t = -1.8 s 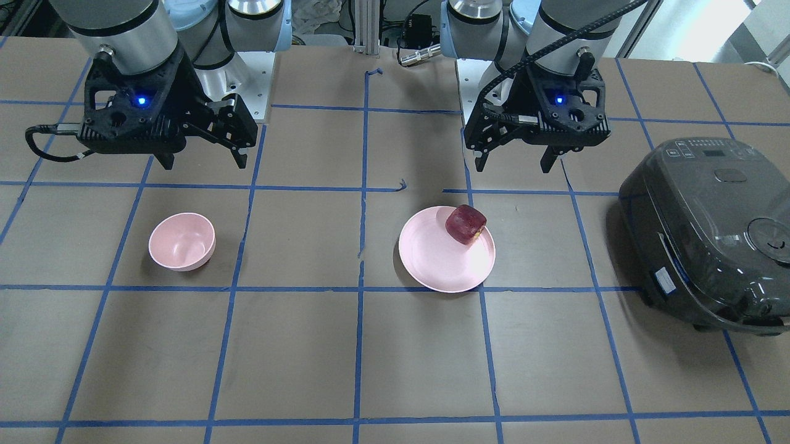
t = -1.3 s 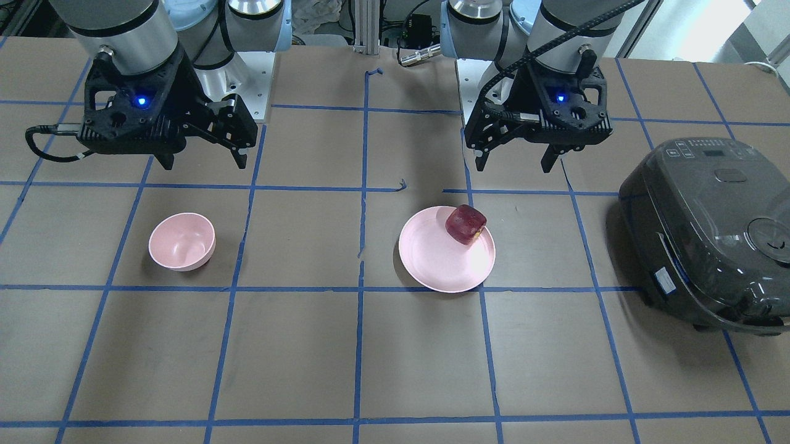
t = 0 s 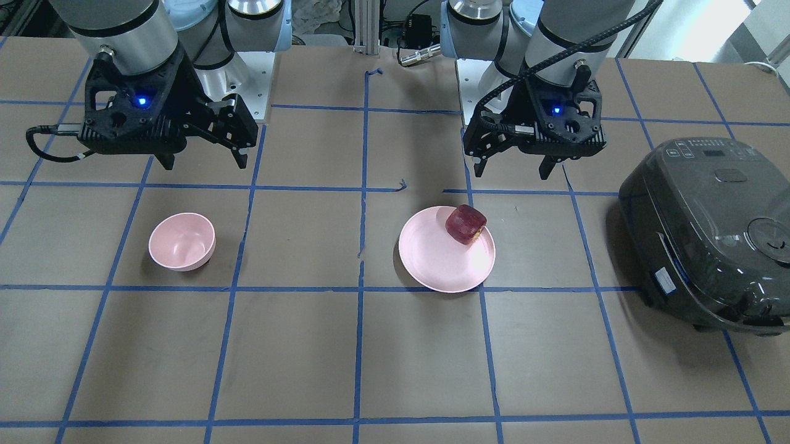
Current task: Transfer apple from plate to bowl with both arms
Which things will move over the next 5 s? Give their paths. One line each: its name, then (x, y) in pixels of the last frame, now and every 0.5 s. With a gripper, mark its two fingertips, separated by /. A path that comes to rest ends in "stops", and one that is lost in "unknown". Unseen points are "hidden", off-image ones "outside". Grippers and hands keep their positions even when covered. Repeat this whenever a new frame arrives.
dark red apple: (465, 224) (465, 224) (465, 224) (465, 224) (465, 224) (465, 224) (465, 224) (465, 224) (463, 225) (448, 230) (433, 234)
small pink bowl: (181, 242) (181, 242) (181, 242) (181, 242) (181, 242) (181, 242) (181, 242) (183, 238) (193, 233) (232, 236) (272, 238)
robot's left gripper: (540, 176)/(480, 174) (539, 179)/(480, 177) (540, 177)/(480, 175) (527, 183)/(471, 179) (506, 198)/(457, 192) (493, 216)/(448, 208) (489, 226)/(447, 217) (488, 234)/(446, 224) (483, 236)/(445, 228) (479, 247)/(444, 240) (467, 249)/(429, 247)
robot's right gripper: (241, 163)/(175, 164) (241, 163)/(175, 164) (241, 163)/(174, 164) (240, 164)/(174, 165) (187, 178)/(120, 177) (144, 199)/(88, 196) (176, 226)/(132, 223) (180, 230)/(155, 229) (161, 236)/(159, 236) (174, 249)/(172, 249) (255, 243)/(253, 243)

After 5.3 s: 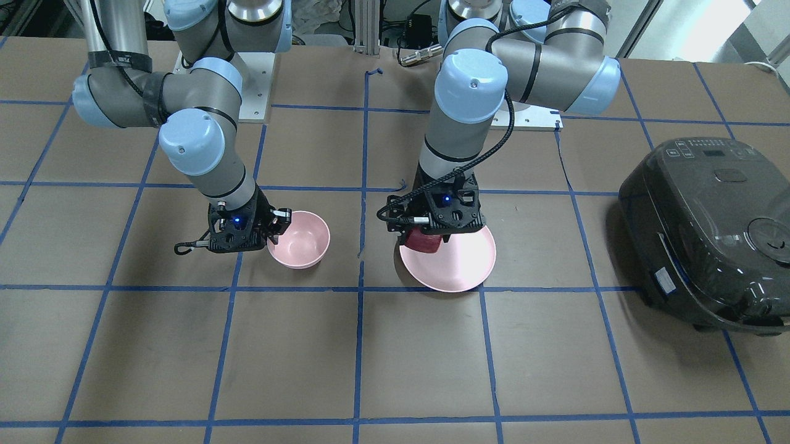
dark red apple: (423, 237) (389, 229) (355, 222) (335, 229) (315, 237) (296, 244) stops
robot's left gripper: (445, 241)/(406, 244) (417, 232)/(379, 240) (373, 222)/(337, 233) (323, 230)/(288, 242) (308, 236)/(274, 249) (315, 240)/(278, 252) (327, 243)/(280, 252) (429, 266)/(380, 272) (547, 229)/(494, 232) (571, 175)/(514, 177) (579, 167)/(521, 170)
robot's right gripper: (273, 239)/(270, 240) (273, 240)/(237, 242) (246, 191)/(187, 194) (231, 161)/(166, 163) stops

